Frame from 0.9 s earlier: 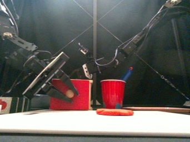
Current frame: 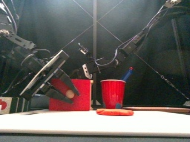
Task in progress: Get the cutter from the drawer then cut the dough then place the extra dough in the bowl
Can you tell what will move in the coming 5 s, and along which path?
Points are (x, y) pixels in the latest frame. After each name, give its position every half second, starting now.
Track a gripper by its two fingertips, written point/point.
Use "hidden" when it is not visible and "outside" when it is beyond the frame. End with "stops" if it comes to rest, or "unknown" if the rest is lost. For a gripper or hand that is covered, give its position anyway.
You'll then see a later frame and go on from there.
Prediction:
round metal dough cutter: hidden hidden hidden hidden hidden hidden hidden hidden hidden (73, 62) (92, 70)
robot's left gripper: (63, 98)/(73, 87) (60, 101)/(75, 84) (50, 83)/(63, 64) (67, 44)/(65, 23) (62, 34)/(60, 26) (56, 30)/(55, 24) (56, 31)/(55, 26) (55, 33)/(54, 28) (55, 36)/(54, 30) (54, 38)/(53, 33) (55, 39)/(54, 34)
robot's right gripper: (68, 80)/(68, 80) (68, 80)/(68, 80) (68, 80)/(68, 80) (64, 73)/(64, 73) (76, 60)/(76, 60) (80, 69)/(81, 71) (75, 75)/(76, 77) (76, 80)/(78, 82) (76, 83)/(77, 83) (74, 65)/(75, 66) (94, 45)/(94, 46)

